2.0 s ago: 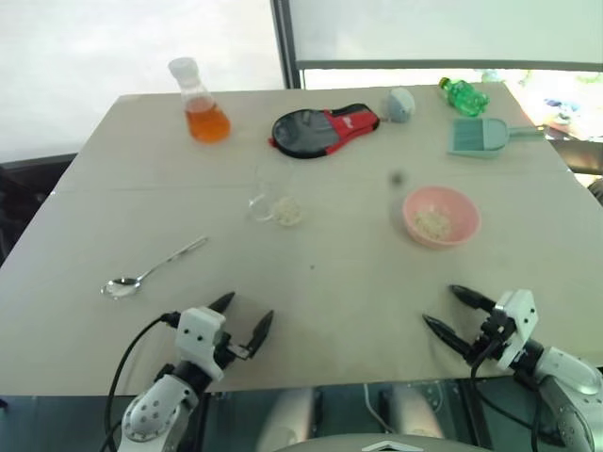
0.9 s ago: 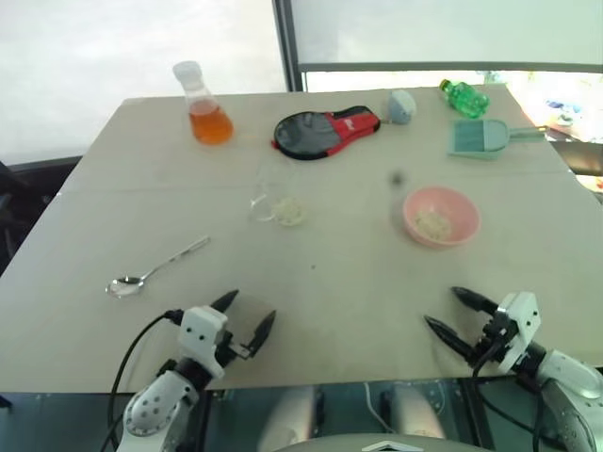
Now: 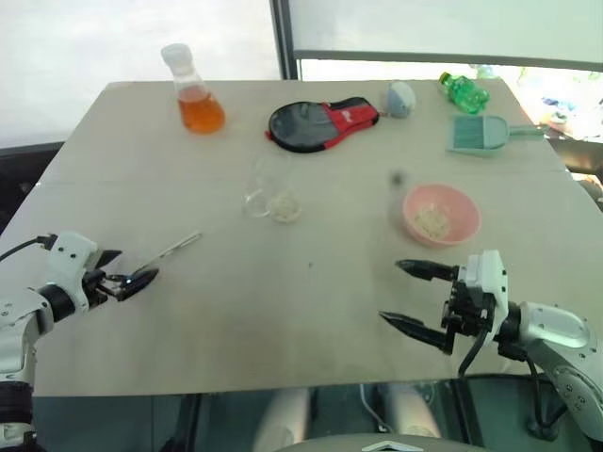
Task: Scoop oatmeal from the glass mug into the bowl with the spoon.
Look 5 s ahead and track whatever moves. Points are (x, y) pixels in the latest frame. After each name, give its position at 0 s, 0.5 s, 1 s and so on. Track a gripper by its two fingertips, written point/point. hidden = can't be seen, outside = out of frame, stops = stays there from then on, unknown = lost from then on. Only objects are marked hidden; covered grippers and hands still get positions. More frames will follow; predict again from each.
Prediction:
metal spoon: (153, 268) (158, 264) (196, 250) (176, 153) (294, 207) (333, 218) (337, 221) (334, 224) (343, 220) (358, 213) (361, 212)
left gripper: (122, 251)/(158, 269) (166, 256)/(171, 261) (204, 242)/(208, 246) (173, 152)/(179, 155) (292, 204)/(298, 209) (330, 216)/(335, 221) (337, 219)/(341, 224) (328, 210)/(345, 231) (279, 197)/(307, 219) (229, 187)/(261, 202) (228, 173)/(260, 187)
right gripper: (379, 313)/(395, 263) (375, 311)/(391, 261) (375, 310)/(391, 261) (378, 283)/(396, 239) (354, 217)/(381, 195) (329, 195)/(358, 186) (337, 190)/(349, 186) (339, 190)/(345, 186) (350, 186)/(356, 183) (368, 179)/(374, 176) (371, 178)/(378, 175)

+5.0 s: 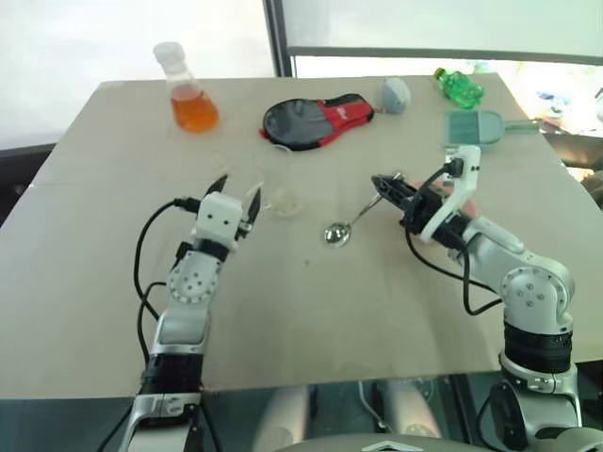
metal spoon: (361, 212) (362, 213) (362, 213) (361, 213) (373, 118) (364, 176) (366, 176) (370, 170) (375, 162) (376, 164) (385, 174)
clear glass mug: (276, 187) (273, 184) (275, 184) (279, 186) (287, 190) (340, 196) (343, 197) stops
left gripper: (228, 173)/(260, 187) (230, 174)/(251, 185) (235, 171)/(250, 177) (245, 163)/(252, 165) (280, 165)/(285, 168) (320, 169)/(325, 173) (324, 169)/(328, 173) (326, 169)/(330, 173) stops
right gripper: (371, 178)/(378, 175) (373, 180)/(379, 177) (372, 180)/(379, 177) (371, 180)/(378, 177) (387, 73)/(395, 70) (358, 148)/(365, 142) (361, 146)/(367, 141) (370, 139)/(376, 135) (379, 127)/(385, 123) (382, 130)/(388, 127) (407, 139)/(413, 136)

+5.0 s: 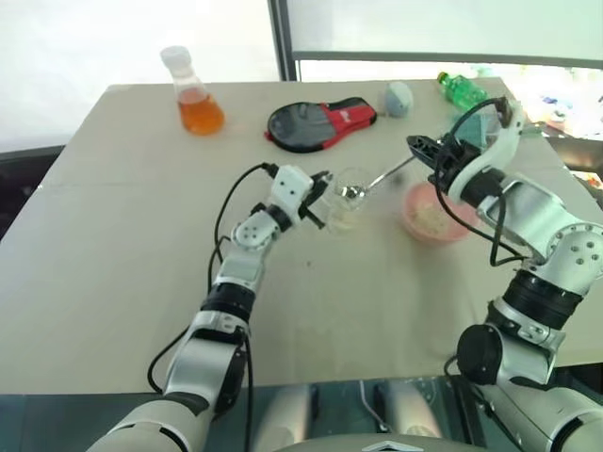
metal spoon: (385, 174) (397, 175) (400, 178) (403, 180) (407, 177) (459, 172) (479, 178) (467, 162) (402, 157) (373, 194) (355, 195)
clear glass mug: (347, 200) (349, 202) (354, 204) (359, 205) (362, 205) (360, 205) (358, 205) (357, 204) (357, 204) (356, 204) (351, 200)
left gripper: (329, 171)/(333, 176) (328, 176)/(332, 181) (334, 178)/(338, 184) (340, 181)/(344, 186) (343, 180)/(347, 186) (341, 180)/(345, 186) (338, 181)/(342, 186) (337, 182)/(341, 186) (337, 182)/(341, 186) (337, 182)/(340, 187) (328, 187)/(338, 195)
right gripper: (407, 139)/(413, 136) (429, 147)/(434, 143) (433, 156)/(438, 152) (437, 166)/(441, 160) (444, 164)/(448, 157) (496, 159)/(501, 152) (506, 160)/(510, 154) (470, 137)/(476, 132) (416, 118)/(422, 114) (397, 122)/(416, 117) (421, 101)/(446, 100)

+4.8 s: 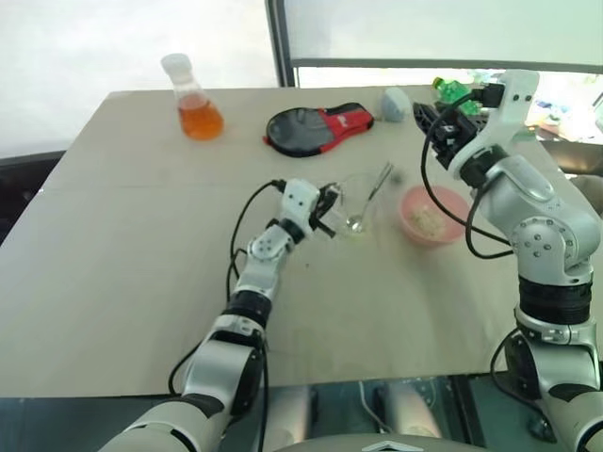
metal spoon: (367, 201) (337, 186) (346, 184) (354, 181) (353, 182) (354, 182) (353, 182) (351, 183) (347, 179) (335, 165) (329, 155)
clear glass mug: (355, 203) (346, 194) (352, 190) (359, 185) (356, 186) (357, 186) (355, 187) (354, 189) (353, 186) (345, 173) (332, 164)
left gripper: (334, 183)/(339, 188) (318, 193)/(335, 205) (325, 187)/(343, 197) (331, 182)/(350, 188) (325, 186)/(342, 187) (323, 184)/(340, 189) (326, 184)/(341, 192) (331, 185)/(341, 192) (332, 184)/(338, 188) (320, 168)/(324, 172) (307, 148)/(312, 152)
right gripper: (414, 104)/(437, 103) (432, 96)/(459, 95) (434, 104)/(460, 103) (436, 112)/(461, 111) (436, 118)/(462, 117) (438, 123)/(463, 122) (440, 124)/(465, 124) (442, 126)/(466, 126) (444, 125)/(469, 125) (447, 125)/(472, 125) (449, 126)/(474, 126)

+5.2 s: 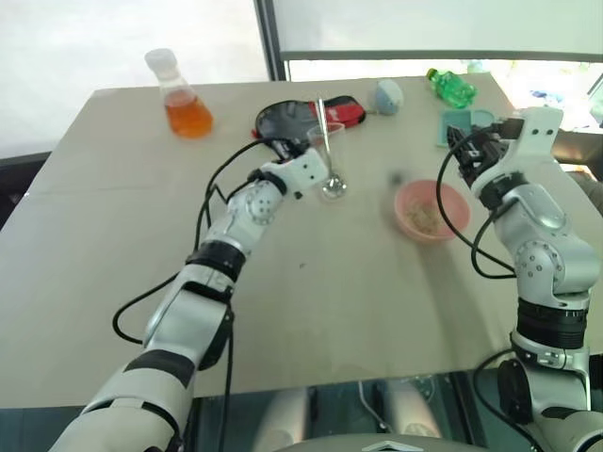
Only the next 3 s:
metal spoon: (329, 153) (328, 169) (331, 180) (333, 184) (325, 187) (300, 188) (296, 188)
clear glass mug: (326, 162) (324, 180) (327, 188) (329, 192) (316, 196) (294, 196) (290, 195)
left gripper: (304, 141)/(309, 145) (303, 156)/(308, 162) (301, 163)/(309, 173) (297, 165)/(307, 179) (277, 167)/(292, 184) (263, 198)/(281, 213) (255, 246)/(272, 257)
right gripper: (449, 126)/(474, 126) (448, 128)/(473, 126) (447, 130)/(471, 128) (446, 131)/(471, 130) (448, 144)/(472, 141) (477, 172)/(500, 166) (463, 254)/(481, 241)

